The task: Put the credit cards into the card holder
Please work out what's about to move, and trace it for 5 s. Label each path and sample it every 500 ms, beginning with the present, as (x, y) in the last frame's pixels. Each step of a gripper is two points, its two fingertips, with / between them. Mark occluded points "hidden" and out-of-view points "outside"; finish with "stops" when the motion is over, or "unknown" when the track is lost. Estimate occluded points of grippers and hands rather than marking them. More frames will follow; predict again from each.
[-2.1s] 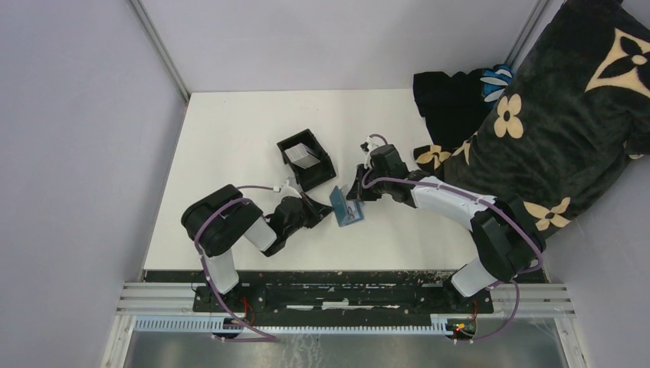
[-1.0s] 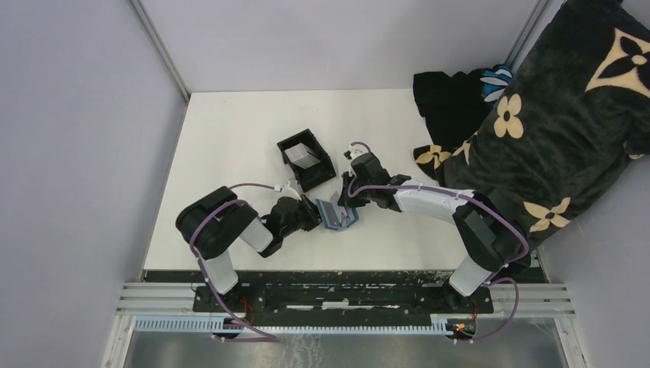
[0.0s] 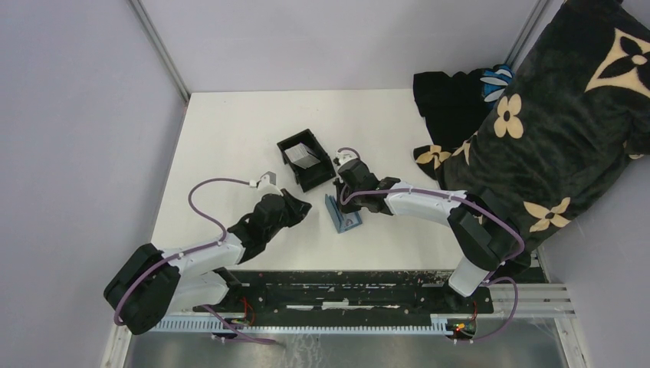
blue card holder: (343, 215) (340, 216) (336, 217) (332, 220) stops
robot's left gripper: (308, 205)/(309, 205) (317, 194)/(318, 194) (319, 197)/(320, 197) (317, 209)/(318, 208) (314, 212)/(314, 212) (312, 216)/(312, 216) (311, 217)/(311, 217) (310, 220)/(310, 219) (310, 218)/(310, 218) (310, 222)/(310, 222) (313, 226)/(313, 226)

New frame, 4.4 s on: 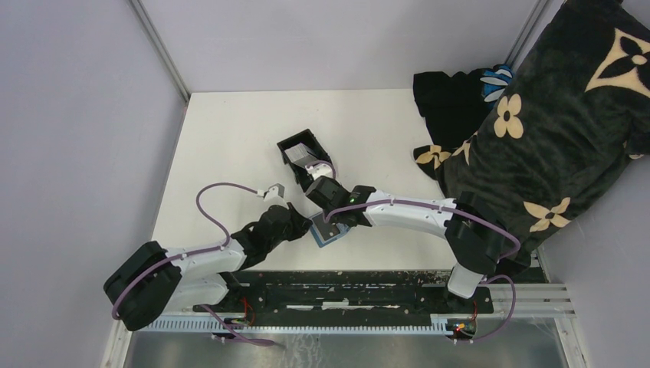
robot's right gripper: (335, 210)/(335, 210) (337, 202)/(337, 202) (342, 197)/(342, 197) (348, 196)/(348, 196) (351, 199)/(351, 199) stops

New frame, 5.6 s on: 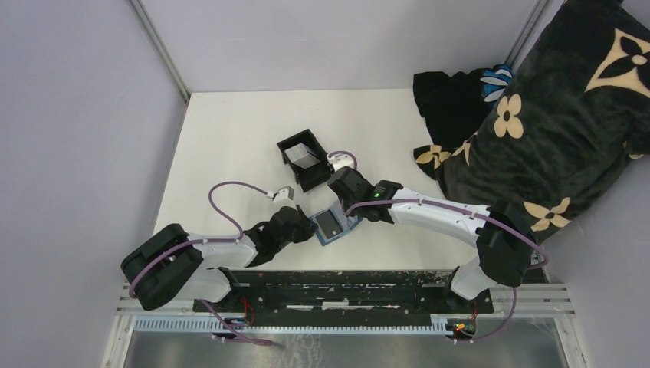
robot's right gripper: (350, 203)/(350, 203) (344, 202)/(344, 202) (340, 206)/(340, 206) (337, 208)/(337, 208) (336, 208)/(336, 208) (339, 209)/(339, 209) (343, 208)/(343, 208) stops

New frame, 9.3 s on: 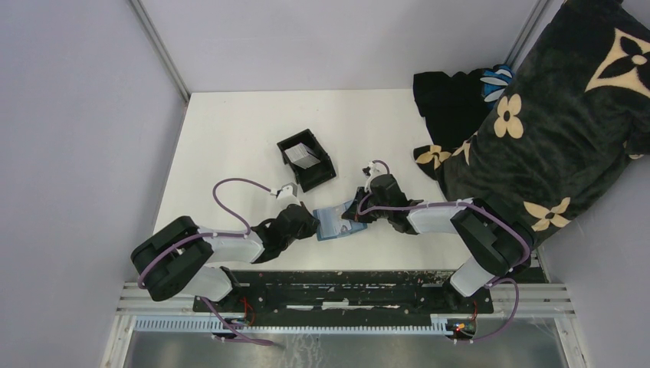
robot's right gripper: (343, 217)/(343, 217) (337, 218)/(338, 218) (335, 220)/(344, 219) (341, 223)/(351, 221) (340, 223)/(351, 221) (336, 224)/(342, 223) (336, 220)/(346, 217) (339, 219)/(348, 216) (345, 218)/(353, 215) stops

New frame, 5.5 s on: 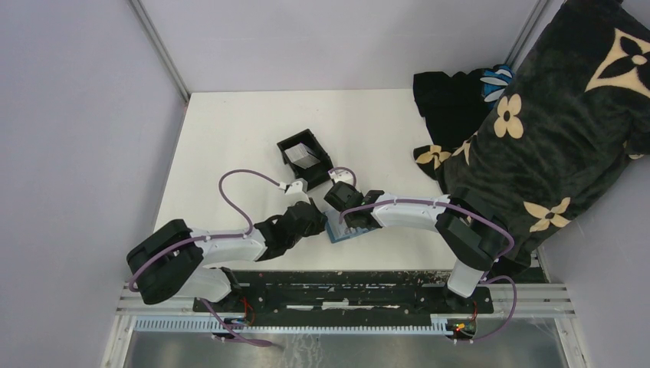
robot's right gripper: (356, 216)/(356, 216) (358, 213)/(358, 213) (359, 213)/(362, 212) (358, 212)/(366, 208) (360, 213)/(371, 208) (361, 212)/(372, 207) (362, 210)/(370, 206) stops

